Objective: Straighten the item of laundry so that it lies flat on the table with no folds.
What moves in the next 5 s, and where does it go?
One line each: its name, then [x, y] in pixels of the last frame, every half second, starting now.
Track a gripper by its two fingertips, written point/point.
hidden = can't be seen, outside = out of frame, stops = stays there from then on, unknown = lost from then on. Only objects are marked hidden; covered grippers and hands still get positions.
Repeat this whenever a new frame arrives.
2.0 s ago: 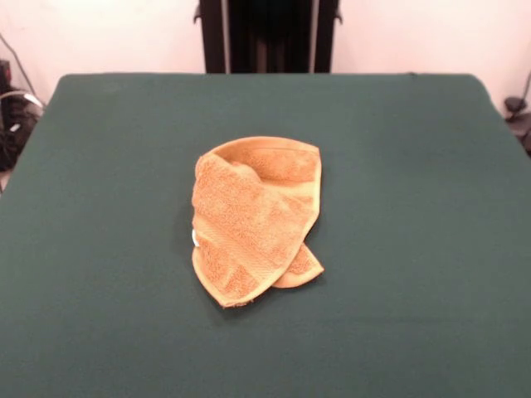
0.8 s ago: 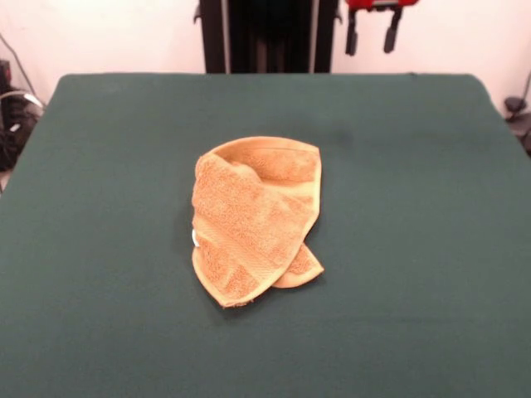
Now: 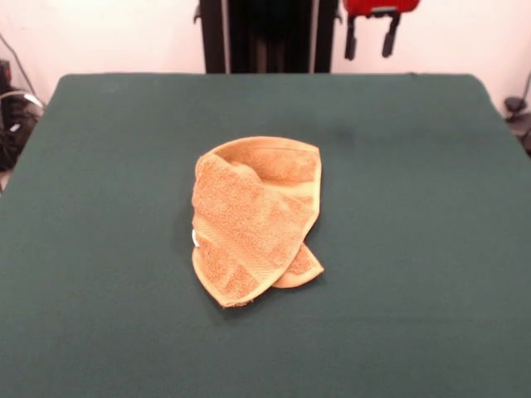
gripper: [384, 56]/[357, 58] [383, 65]/[355, 67] [371, 90]/[344, 91] [370, 95]/[342, 97] [368, 102]/[340, 103] [352, 117]/[322, 118] [339, 122]/[308, 122] [338, 124]/[307, 124] [337, 138]/[305, 138] [335, 151]/[304, 151] [334, 153]/[303, 153]

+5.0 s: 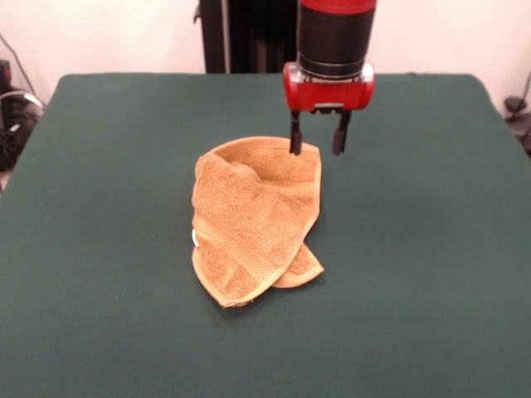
gripper: [334, 153]/[303, 153] [331, 153]/[300, 153] [330, 153]/[300, 154] [330, 157]/[299, 158] [318, 167]/[287, 167] [317, 170]/[285, 170] [317, 170]/[285, 170] [317, 170]/[285, 170] [317, 170]/[285, 170] [318, 171]/[287, 171] [321, 181]/[289, 181]

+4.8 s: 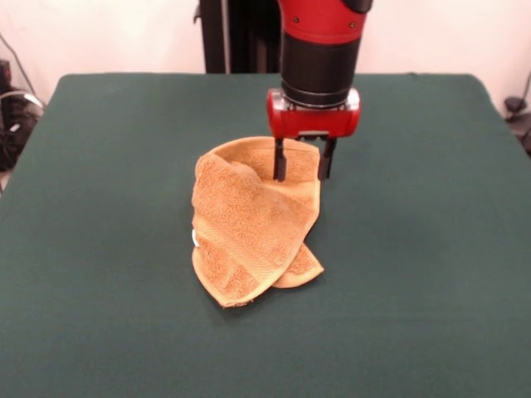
gripper: [319, 178]/[287, 178] [321, 182]/[290, 183] [321, 185]/[289, 186] [349, 181]/[318, 183] [349, 177]/[318, 178] [325, 178]/[293, 178] [336, 176]/[304, 177] [338, 176]/[306, 177] [337, 178]/[305, 178] [333, 187]/[303, 188] [326, 195]/[297, 196]

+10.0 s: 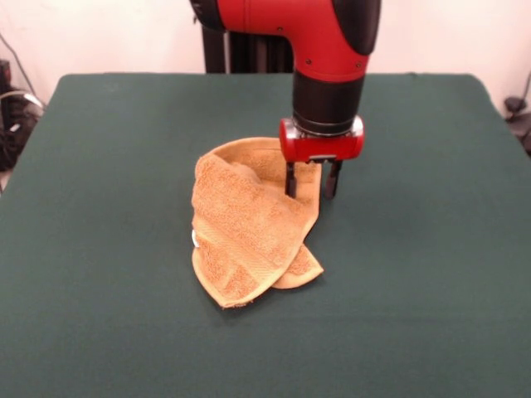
orange towel: [256, 216] [256, 216] [256, 216] [256, 216] [256, 216] [257, 216] [270, 212] [290, 208] [295, 208] [304, 207] [318, 205]
gripper: [326, 196]/[297, 197] [326, 196]/[297, 197] [325, 196]/[298, 197] [311, 196]/[311, 196] [311, 196]/[311, 196] [313, 196]/[313, 196] [338, 194]/[338, 194] [371, 192]/[371, 192] [377, 192]/[377, 192] [383, 190]/[383, 190] [398, 186]/[398, 186]

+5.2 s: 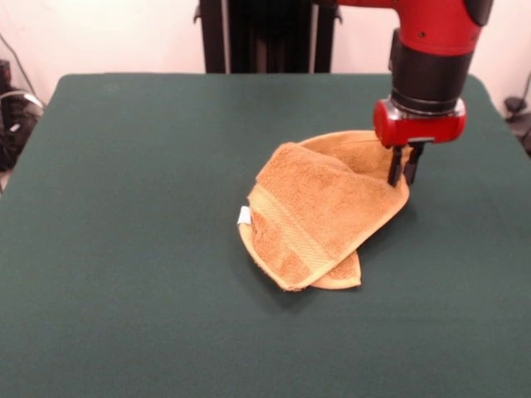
gripper: [402, 185]/[402, 185] [404, 183]/[404, 183] [401, 182]/[401, 182] [417, 182]/[387, 182] [417, 182]/[387, 182] [409, 191]/[377, 191] [376, 211]/[340, 209] [340, 232]/[301, 228] [321, 249]/[284, 243] [317, 258]/[283, 247] [309, 256]/[277, 242]

